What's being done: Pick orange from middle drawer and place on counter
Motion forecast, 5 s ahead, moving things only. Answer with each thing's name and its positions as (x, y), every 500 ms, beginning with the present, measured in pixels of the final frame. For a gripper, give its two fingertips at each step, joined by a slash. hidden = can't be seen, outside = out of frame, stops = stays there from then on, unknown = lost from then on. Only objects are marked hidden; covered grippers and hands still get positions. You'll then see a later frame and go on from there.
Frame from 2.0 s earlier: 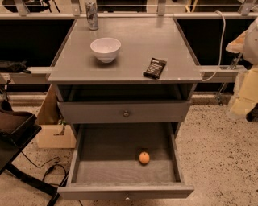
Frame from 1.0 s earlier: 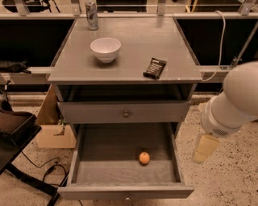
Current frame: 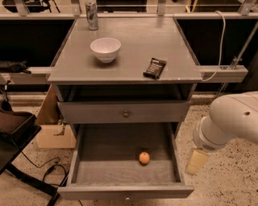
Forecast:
orange: (144, 158) (144, 158) (144, 158) (144, 158) (144, 158) (144, 158) (144, 158) (144, 158) (143, 159) (141, 160) (139, 161)
robot gripper with yellow fingers: (189, 173)/(197, 127) (176, 175)/(181, 131) (162, 177)/(164, 136) (152, 177)/(154, 139) (152, 176)/(154, 139) (152, 174)/(154, 139) (149, 172)/(151, 141) (145, 171)/(147, 143) (142, 170)/(143, 147) (139, 170)/(139, 153) (137, 170)/(136, 159)

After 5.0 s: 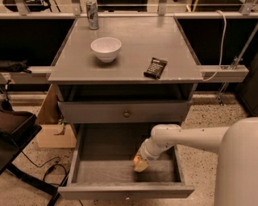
orange: (139, 161) (135, 150) (135, 123) (142, 102) (145, 90) (149, 78) (162, 55) (173, 50) (174, 46) (171, 41) (165, 27)
robot gripper with yellow fingers: (137, 170)/(136, 159) (135, 160)/(134, 147) (134, 135)/(133, 121) (139, 114)/(139, 101) (141, 103)/(142, 89) (144, 91)/(146, 77) (154, 67)/(157, 54) (163, 60)/(167, 49) (164, 56)/(168, 45) (160, 51)/(165, 40) (155, 37)/(160, 27)

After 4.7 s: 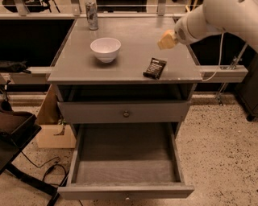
orange: (169, 37) (164, 27) (160, 27) (158, 33) (155, 41) stops
robot gripper with yellow fingers: (159, 47)/(164, 36) (154, 36)/(159, 26) (152, 33)/(156, 25) (150, 37)/(154, 30) (148, 45)/(152, 38) (148, 45)/(151, 38) (148, 46)/(151, 38) (144, 45)/(161, 42) (140, 45)/(170, 47) (146, 36)/(177, 39) (151, 27)/(183, 31)

